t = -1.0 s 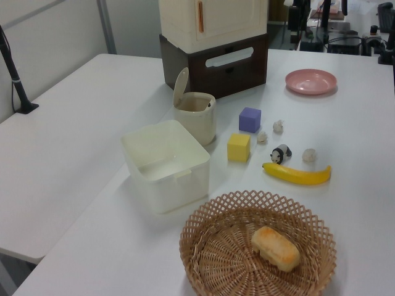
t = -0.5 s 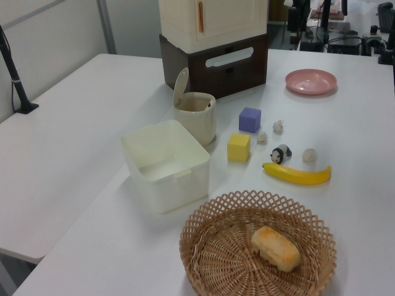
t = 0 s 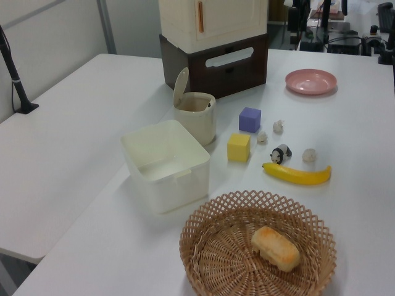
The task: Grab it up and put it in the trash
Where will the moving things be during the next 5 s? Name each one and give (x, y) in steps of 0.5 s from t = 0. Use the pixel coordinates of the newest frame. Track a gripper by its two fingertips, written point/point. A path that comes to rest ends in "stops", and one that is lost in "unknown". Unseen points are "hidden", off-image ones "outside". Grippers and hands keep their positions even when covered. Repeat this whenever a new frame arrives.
black robot gripper: (294, 44)/(302, 31) (294, 44)/(302, 31) (294, 45)/(302, 32) (294, 46)/(302, 33) (293, 48)/(301, 35) (290, 55)/(298, 41) (281, 81)/(289, 67) (271, 111)/(278, 96) (264, 131)/(271, 116) (259, 138)/(265, 125) (258, 140)/(263, 131)

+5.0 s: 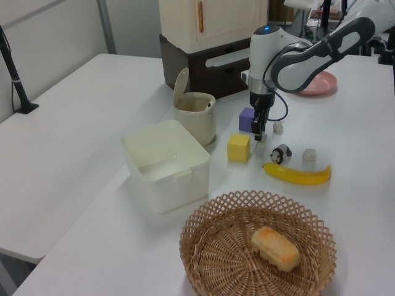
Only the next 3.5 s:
crumpled white paper ball: (262, 138) (255, 125) (237, 97) (209, 85) (202, 95) hidden hidden hidden
black robot gripper: (258, 141)/(262, 131) (252, 125)/(256, 119) (235, 97)/(239, 92) (206, 81)/(212, 76) (198, 83)/(209, 73) (203, 81)/(214, 70) (236, 73)/(245, 61) (265, 67)/(273, 53)

